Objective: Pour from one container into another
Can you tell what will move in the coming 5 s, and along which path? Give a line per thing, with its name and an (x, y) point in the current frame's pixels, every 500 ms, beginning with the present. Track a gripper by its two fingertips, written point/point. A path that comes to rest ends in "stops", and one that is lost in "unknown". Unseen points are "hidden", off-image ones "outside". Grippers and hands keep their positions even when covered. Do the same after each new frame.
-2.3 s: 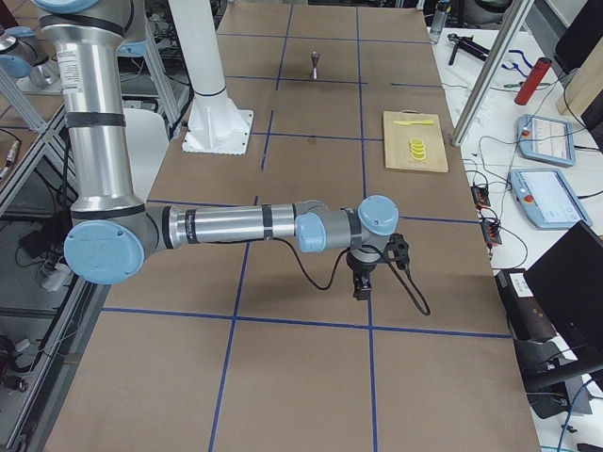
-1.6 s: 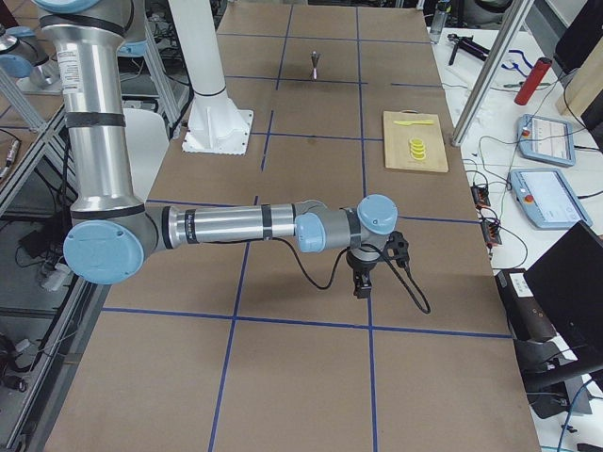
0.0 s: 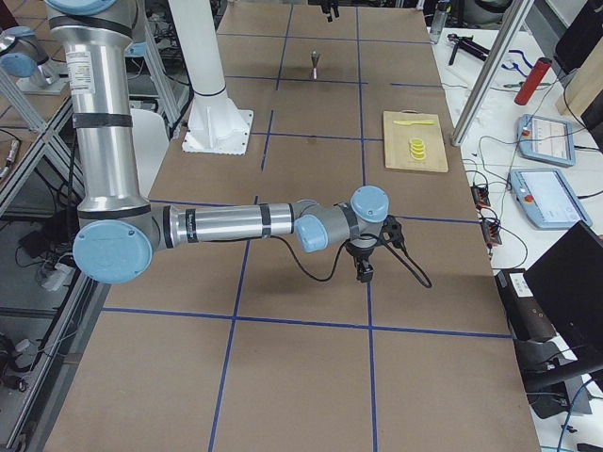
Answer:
robot's left gripper: (336, 21)/(329, 25) (332, 31)/(324, 38) (323, 38)/(312, 43) (318, 44)/(308, 49) (310, 49)/(303, 55) (307, 53)/(299, 61) (306, 62)/(299, 71) (309, 62)/(303, 71) (314, 60)/(310, 68) stops

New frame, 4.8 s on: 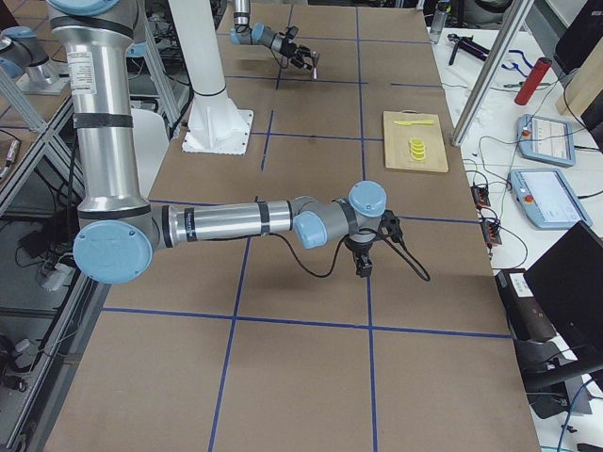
robot's left gripper: (315, 62)/(310, 71) (315, 64)/(311, 73) (316, 65)/(313, 72) (317, 65)/(313, 73) (317, 66)/(314, 74) (319, 69)/(318, 71) (323, 66)/(322, 68) stops
robot's right gripper: (349, 246)/(359, 272) (349, 246)/(359, 272) (348, 246)/(359, 273) (348, 247)/(358, 273) (348, 246)/(359, 272) (349, 246)/(359, 272) (349, 243)/(360, 269) (348, 216)/(358, 239) (327, 190)/(334, 213) (305, 181)/(310, 202) (291, 177)/(293, 197)

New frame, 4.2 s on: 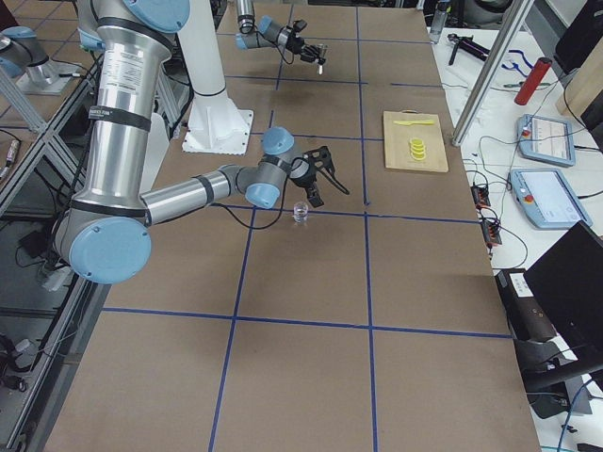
small clear glass cup: (301, 212) (301, 212) (301, 212) (301, 212) (301, 212) (301, 212) (301, 212) (301, 212) (301, 212) (302, 208) (306, 196)
robot's right gripper: (315, 183)/(322, 205) (297, 180)/(301, 199) (290, 183)/(290, 203) (292, 191)/(292, 211) (293, 197)/(293, 216) (295, 198)/(295, 218) (299, 200)/(299, 219) (303, 204)/(301, 223) (304, 203)/(303, 222) (307, 207)/(306, 219) (312, 198)/(312, 208)

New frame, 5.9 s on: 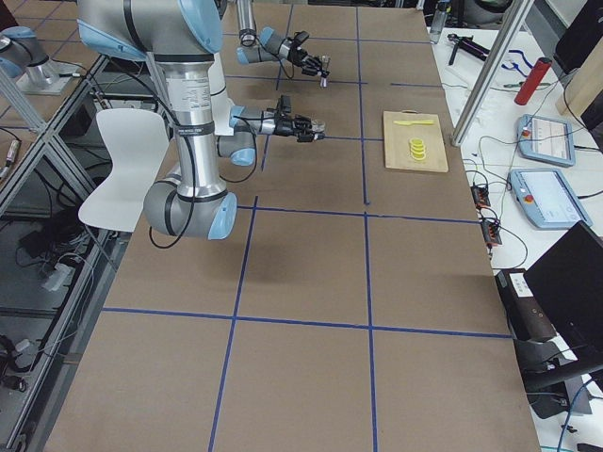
steel jigger: (324, 72) (328, 87) (331, 94) (333, 100) stops
small clear glass cup: (318, 129) (324, 100) (331, 85) (338, 75) stops
robot's left gripper: (328, 77)/(326, 79) (334, 92)/(332, 94) (335, 100)/(332, 103) (337, 106)/(334, 108) stops
robot's right gripper: (322, 129)/(324, 137) (326, 103)/(328, 108) (338, 88)/(342, 91) (340, 78)/(344, 80) (341, 79)/(346, 81) (343, 83)/(347, 83) stops

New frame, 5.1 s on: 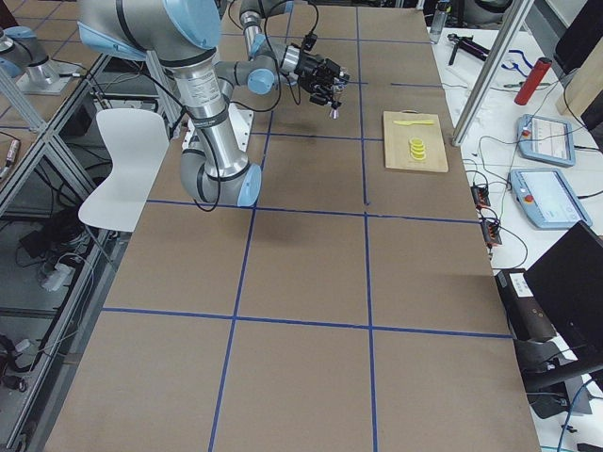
steel jigger: (334, 103) (334, 103) (335, 102) (335, 100) (338, 89) (340, 78) (341, 68) (335, 51) (332, 51) stops
small clear glass cup: (341, 78) (341, 77) (340, 78) (338, 81) (335, 107) (334, 132) (336, 151) stops
robot's left gripper: (339, 107)/(336, 110) (339, 108)/(336, 110) (339, 107)/(336, 110) (340, 106)/(337, 108) (342, 96)/(339, 98) (344, 86)/(342, 89) (344, 73)/(342, 76) (337, 57)/(336, 59) (334, 56)/(334, 58) (333, 59)/(333, 61) (333, 59)/(331, 63)
robot's right gripper: (343, 86)/(348, 80) (343, 86)/(348, 80) (343, 84)/(348, 80) (342, 85)/(345, 86) (340, 105)/(341, 112) (338, 138)/(339, 146) (340, 154)/(340, 162) stops

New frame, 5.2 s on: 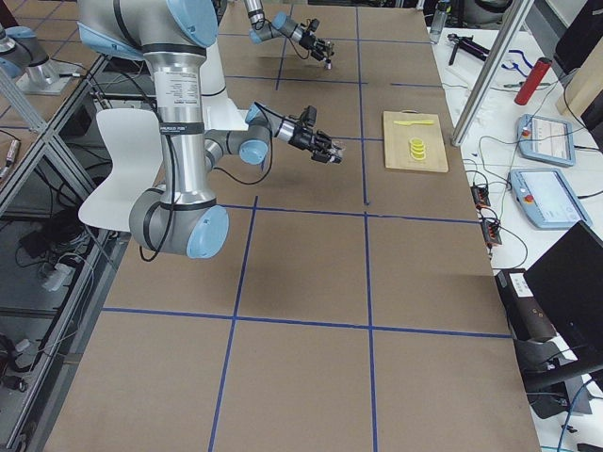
small clear glass cup: (337, 151) (337, 150) (337, 150) (337, 149) (337, 149) (335, 155) (333, 167) (331, 180) (331, 194) stops
robot's left gripper: (332, 58)/(329, 65) (331, 56)/(327, 65) (329, 51)/(325, 59) (322, 54)/(317, 61) (315, 46)/(309, 53) (311, 39)/(303, 46) (323, 23)/(317, 32) (330, 16)/(324, 25) stops
robot's right gripper: (341, 153)/(341, 161) (341, 153)/(341, 161) (341, 152)/(340, 160) (341, 150)/(341, 158) (341, 150)/(340, 158) (338, 155)/(338, 164) (337, 165)/(336, 174) (336, 182)/(335, 191) (335, 193)/(335, 202) (335, 195)/(335, 205) (335, 198)/(335, 207)

